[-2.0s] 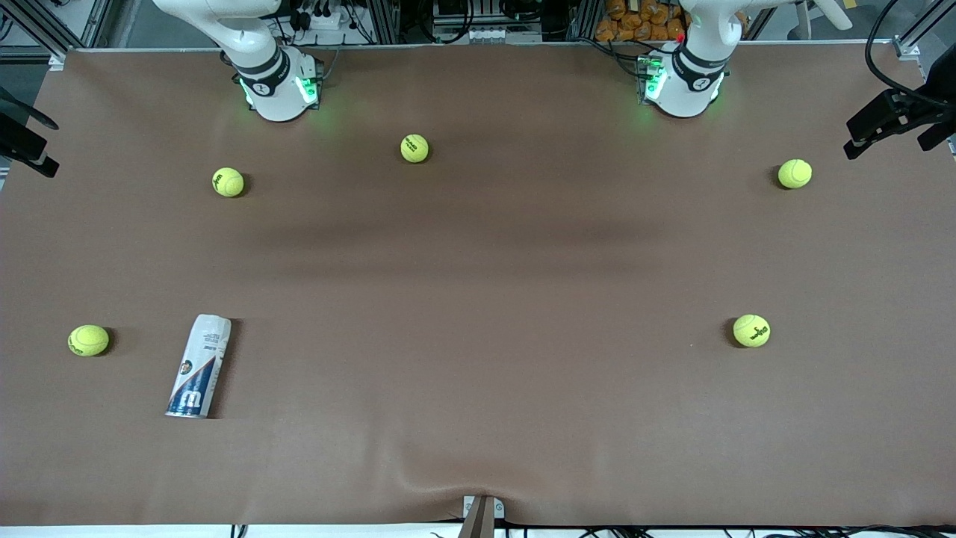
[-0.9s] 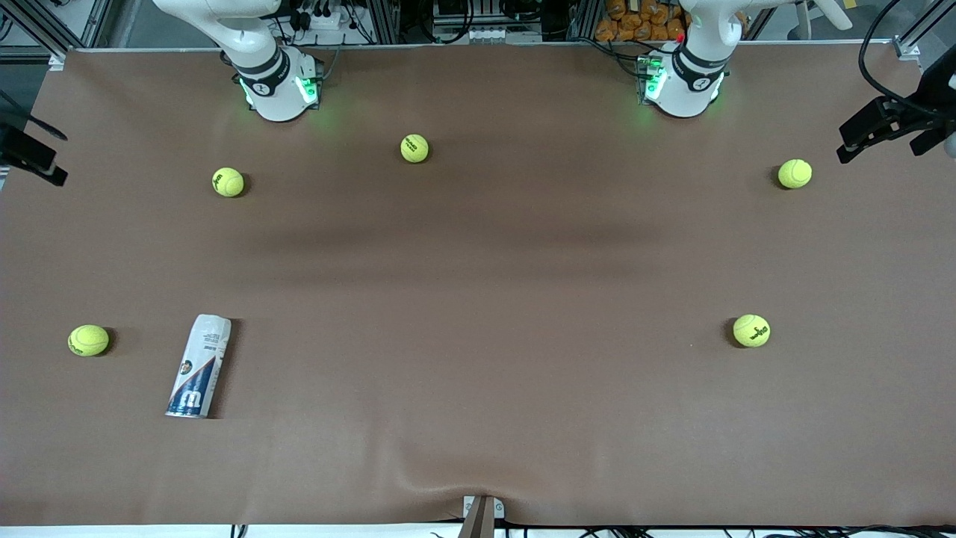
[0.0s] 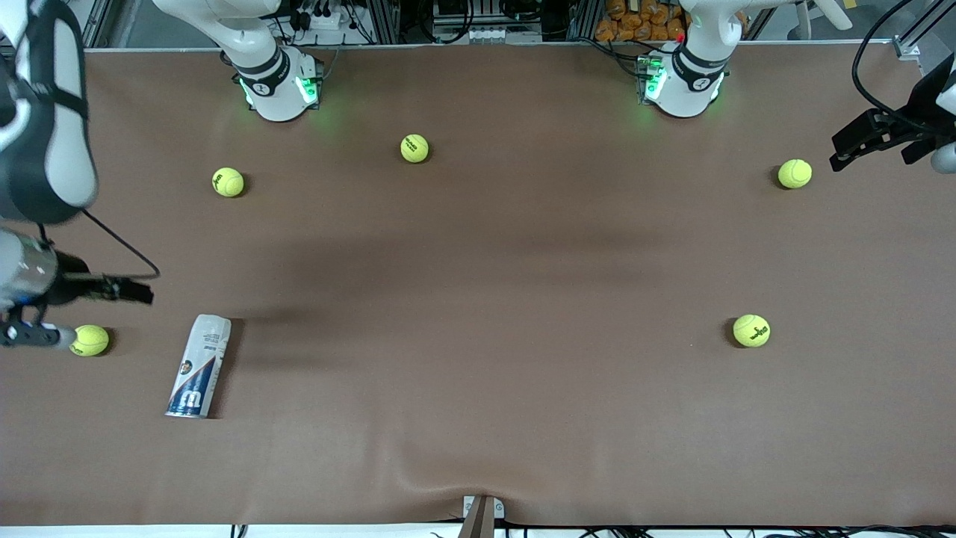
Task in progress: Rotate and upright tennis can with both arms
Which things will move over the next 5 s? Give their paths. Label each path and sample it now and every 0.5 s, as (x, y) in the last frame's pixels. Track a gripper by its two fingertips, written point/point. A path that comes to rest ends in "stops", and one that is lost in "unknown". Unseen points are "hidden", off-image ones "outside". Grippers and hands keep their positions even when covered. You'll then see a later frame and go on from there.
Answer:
white and blue tennis can: (199, 366) (199, 366) (199, 366) (199, 366) (198, 372) (197, 398) (271, 407) (397, 383) (449, 330) (477, 298) (482, 293)
robot's left gripper: (836, 166)/(902, 158) (834, 168)/(900, 161) (832, 170)/(898, 163) (832, 170)/(897, 163) (829, 170)/(895, 163) (828, 170)/(894, 163) (827, 169)/(893, 162) (819, 168)/(883, 163) (817, 171)/(880, 166) (804, 180)/(863, 176) (710, 216)/(750, 215)
robot's right gripper: (96, 291)/(148, 295) (149, 352)/(193, 356) (170, 364)/(211, 368) (182, 357)/(221, 360) (189, 360)/(217, 362) (192, 391)/(214, 391) (259, 408)/(284, 401) (378, 383)/(398, 365) (441, 349)/(445, 323) (483, 301)/(479, 278) (482, 311)/(476, 276)

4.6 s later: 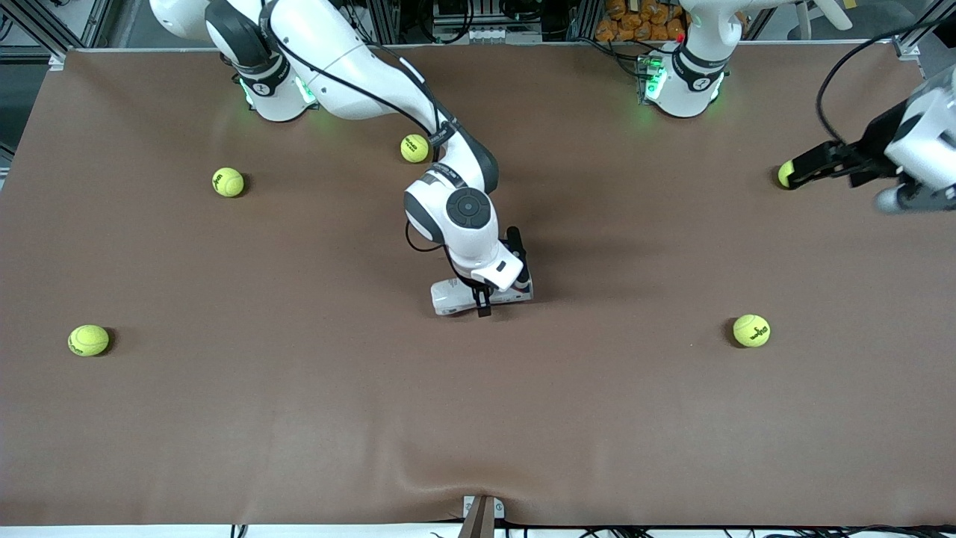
white and blue tennis can: (482, 293) (482, 293) (482, 293) (481, 283) (479, 268) (473, 269) (465, 281) (454, 292) (447, 267) (452, 243) (458, 231)
robot's left gripper: (787, 186)/(843, 183) (677, 233)/(709, 230) (609, 279)/(625, 264) (548, 284)/(554, 265) (541, 284)/(543, 271) (523, 265)/(528, 253) (504, 272)/(506, 266) (495, 295)/(496, 294) (469, 274)/(470, 272) (452, 234)/(455, 233) (445, 225)/(449, 224)
robot's right gripper: (481, 304)/(477, 281) (482, 312)/(476, 277) (485, 309)/(479, 272) (455, 309)/(460, 267) (333, 352)/(367, 315) (187, 307)/(236, 280) (43, 208)/(102, 196) (56, 168)/(113, 170) (66, 178)/(123, 180) (61, 177)/(120, 179) (41, 180)/(102, 182)

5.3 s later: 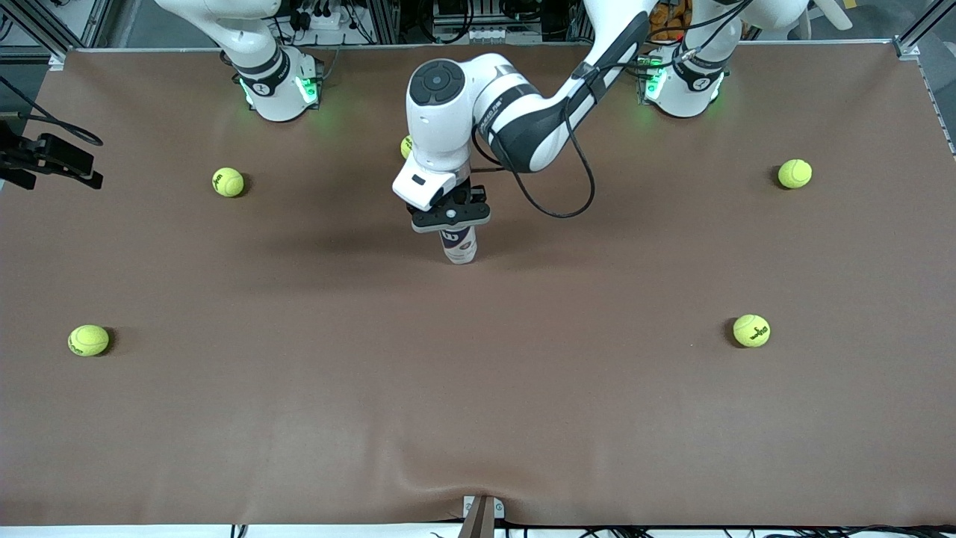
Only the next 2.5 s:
robot's left gripper: (434, 226)/(459, 222) (458, 197)/(513, 187) (647, 170)/(712, 154) (795, 159)/(860, 150) (808, 166)/(867, 155) (824, 166)/(885, 155)
robot's right gripper: (36, 182)/(98, 182) (36, 184)/(98, 183) (64, 199)/(124, 196) (60, 192)/(120, 189) (30, 165)/(94, 163) (26, 163)/(90, 162)

